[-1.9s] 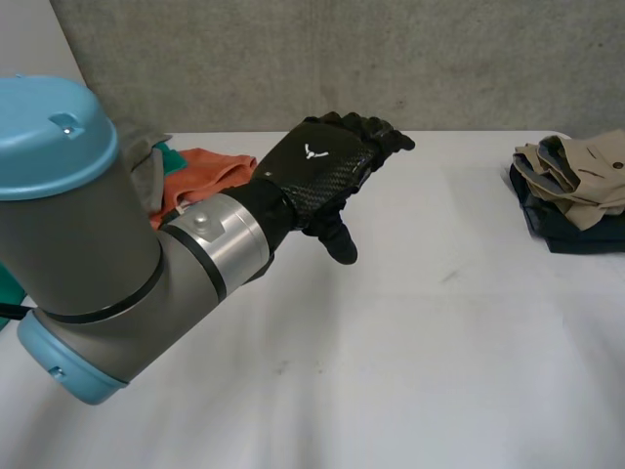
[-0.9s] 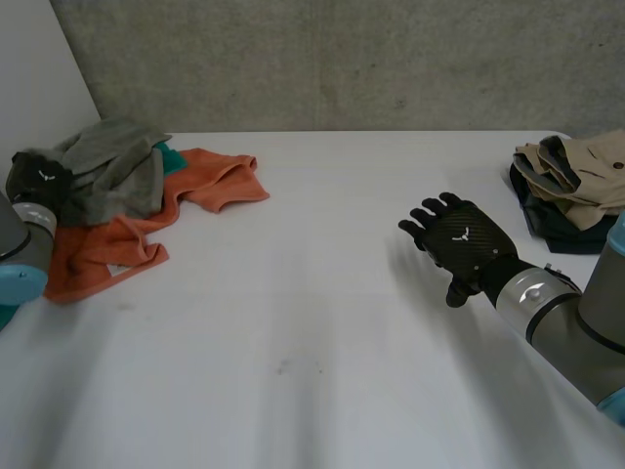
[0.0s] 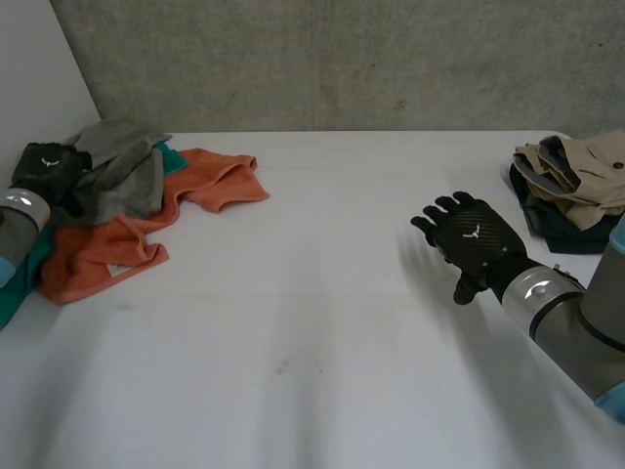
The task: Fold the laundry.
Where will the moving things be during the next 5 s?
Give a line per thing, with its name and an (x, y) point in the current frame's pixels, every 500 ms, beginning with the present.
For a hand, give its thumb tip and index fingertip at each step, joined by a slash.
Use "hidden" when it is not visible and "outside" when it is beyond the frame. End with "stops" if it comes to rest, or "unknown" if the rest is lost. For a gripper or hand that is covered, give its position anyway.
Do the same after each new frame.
grey towel: (100, 174) (96, 171) (194, 226) (292, 281) (363, 298) (323, 165) (317, 167) (332, 258) (336, 306) (320, 288) (309, 273)
left robot hand: (79, 212)/(90, 164) (86, 203)/(94, 173) (137, 247)/(154, 203) (188, 290)/(214, 234) (227, 302)/(256, 239) (214, 187)/(227, 147) (202, 180)/(213, 137) (191, 243)/(209, 183) (180, 262)/(201, 199) (170, 214)/(188, 170) (169, 178)/(186, 145)
right robot hand: (460, 300)/(413, 221) (465, 301)/(419, 223) (470, 324)/(426, 244) (475, 346)/(432, 266) (479, 342)/(441, 267) (484, 229)/(457, 184) (491, 220)/(459, 174) (501, 280)/(453, 212) (498, 312)/(445, 233) (475, 302)/(434, 228) (441, 295)/(408, 226)

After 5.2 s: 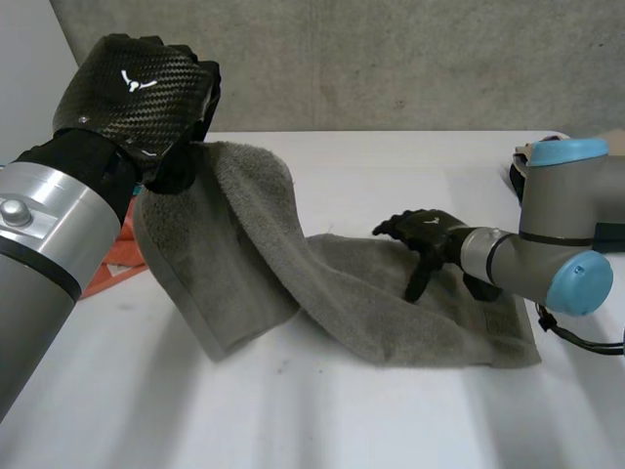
grey towel: (312, 272) (300, 257) (317, 199) (358, 115) (362, 113) (361, 254) (356, 257) (360, 254) (366, 239) (366, 210) (386, 230)
left robot hand: (186, 181)/(202, 142) (177, 157)/(193, 117) (171, 111)/(182, 73) (168, 55)/(174, 22) (180, 143)/(189, 112) (182, 278)/(199, 233) (163, 279)/(185, 226) (161, 253)/(178, 225) (145, 192)/(161, 159) (122, 184)/(136, 147) (168, 161)/(178, 129)
right robot hand: (410, 298)/(375, 232) (454, 319)/(427, 268) (502, 247)/(484, 210) (551, 92)/(533, 55) (536, 164)/(518, 130) (504, 293)/(475, 249) (502, 287)/(469, 231) (490, 299)/(457, 249) (519, 272)/(483, 221) (596, 229)/(557, 191) (529, 191)/(502, 161)

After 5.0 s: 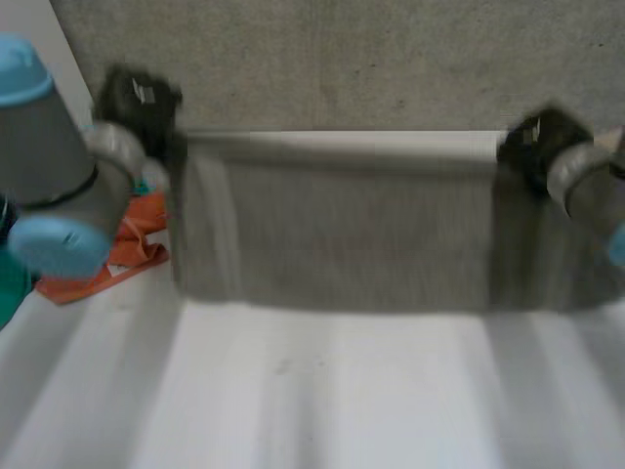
grey towel: (386, 230) (342, 137) (355, 199) (367, 248) (367, 252) (353, 288) (361, 284) (360, 286) (359, 287) (357, 284) (346, 292)
left robot hand: (168, 161)/(178, 129) (166, 159)/(176, 129) (162, 200)/(174, 170) (156, 231)/(170, 201) (133, 242)/(148, 213) (103, 302)/(122, 267) (176, 259)/(186, 234) (178, 267)/(195, 212) (179, 273)/(202, 192) (171, 273)/(196, 177) (177, 277)/(205, 177)
right robot hand: (529, 191)/(502, 161) (496, 189)/(474, 158) (494, 250)/(464, 213) (501, 292)/(467, 252) (550, 260)/(526, 234) (605, 259)/(583, 235) (532, 244)/(509, 215) (554, 287)/(531, 254) (534, 319)/(510, 284) (349, 312)/(318, 275) (315, 309)/(284, 271)

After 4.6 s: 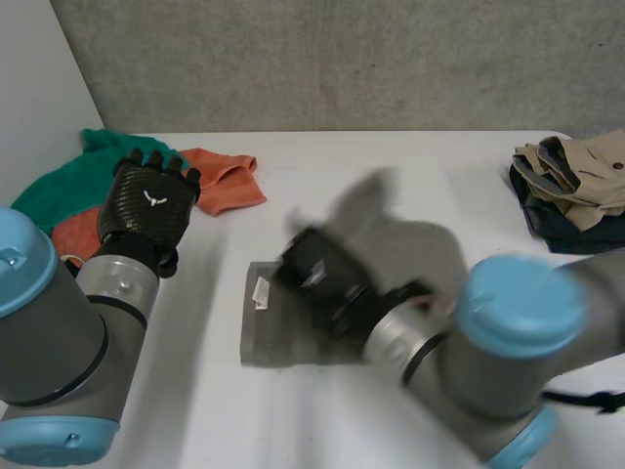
grey towel: (356, 283) (344, 294) (334, 304) (333, 310) (332, 315) (331, 315) (330, 314) (330, 313) (331, 306) (391, 225) (528, 131)
left robot hand: (169, 273)/(194, 174) (179, 278)/(207, 178) (196, 286)/(226, 186) (236, 307)/(265, 212) (277, 328)/(304, 237) (296, 304)/(334, 203) (300, 297)/(344, 193) (301, 299)/(345, 195) (301, 303)/(345, 195) (298, 288)/(343, 174) (297, 264)/(342, 149)
right robot hand: (312, 311)/(280, 274) (315, 309)/(285, 271) (323, 308)/(293, 266) (352, 312)/(319, 250) (381, 316)/(345, 234) (366, 354)/(326, 279) (355, 377)/(314, 310) (354, 377)/(314, 309) (351, 361)/(314, 300) (400, 252)/(371, 208) (538, 150)/(522, 109)

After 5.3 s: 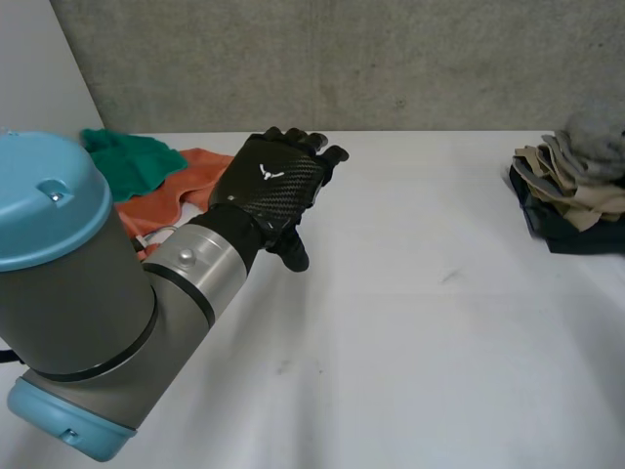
green towel: (76, 200) (76, 200) (76, 200) (74, 200) (78, 205) (98, 218) (118, 230) (192, 191) (339, 286) (368, 306) (363, 298)
left robot hand: (301, 267)/(345, 155) (288, 233)/(327, 112) (166, 190)/(186, 99) (61, 190)/(69, 153) (75, 167)/(83, 134) (91, 192)/(100, 164) (107, 218)/(117, 194) (237, 172)/(251, 138) (308, 234)/(336, 155) (288, 264)/(317, 200) (249, 278)/(276, 246)
right robot hand: (623, 186)/(620, 142) outside outside (449, 295)/(405, 209) (464, 295)/(422, 209) (478, 286)/(444, 199) (493, 277)/(465, 189) (501, 272)/(477, 184) (504, 282)/(477, 194) (455, 324)/(424, 251) (393, 373)/(357, 319)

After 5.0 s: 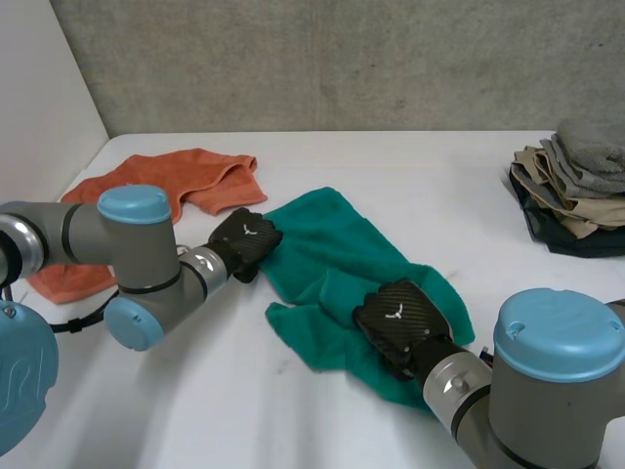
green towel: (363, 298) (396, 264) (409, 249) (395, 262) (361, 235) (356, 252) (339, 214) (332, 209) (332, 227) (332, 246) (332, 241)
left robot hand: (249, 278)/(276, 246) (239, 252)/(265, 216) (235, 238)/(260, 200) (241, 242)/(263, 205) (160, 188)/(178, 149) (169, 197)/(186, 164) (189, 213)/(206, 176) (198, 234)/(215, 195) (199, 257)/(216, 220) (200, 281)/(217, 244) (197, 274)/(212, 239)
right robot hand: (393, 373)/(357, 319) (473, 274)/(444, 228) (503, 251)/(479, 199) (457, 340)/(437, 261) (553, 249)/(518, 197) (574, 190)/(538, 151) (525, 212)/(491, 174) (505, 247)/(471, 202) (504, 289)/(471, 233) (502, 332)/(471, 264) (502, 312)/(477, 265)

